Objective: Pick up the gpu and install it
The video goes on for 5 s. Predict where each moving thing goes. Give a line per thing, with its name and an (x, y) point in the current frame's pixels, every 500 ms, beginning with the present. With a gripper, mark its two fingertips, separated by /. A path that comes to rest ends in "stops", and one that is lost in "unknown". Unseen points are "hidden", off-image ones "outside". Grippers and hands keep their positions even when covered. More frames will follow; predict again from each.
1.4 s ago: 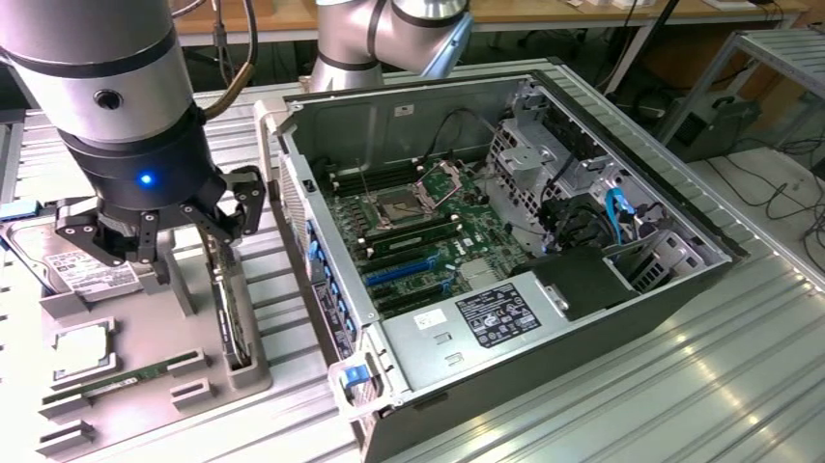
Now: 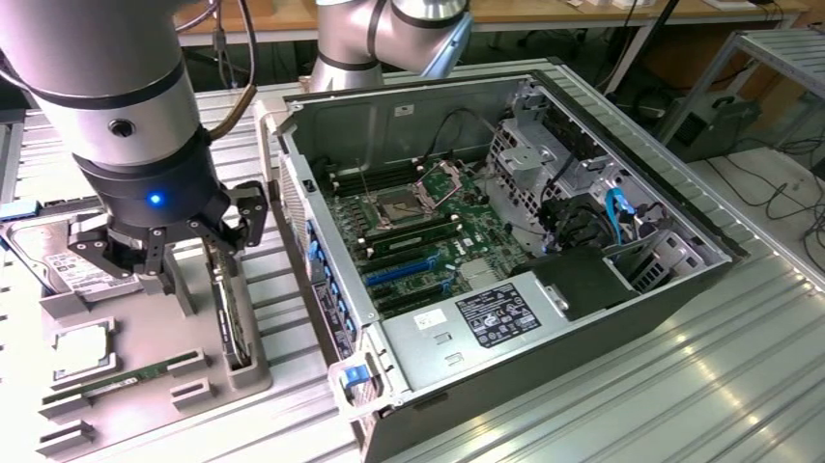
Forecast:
gripper: (231, 270)/(174, 285) (232, 277)/(177, 292) (236, 280)/(182, 296) (242, 286)/(189, 302) (245, 298)/(192, 314) (247, 303)/(196, 319) (248, 300)/(198, 316) (248, 299)/(199, 314) (250, 303)/(201, 318) stops

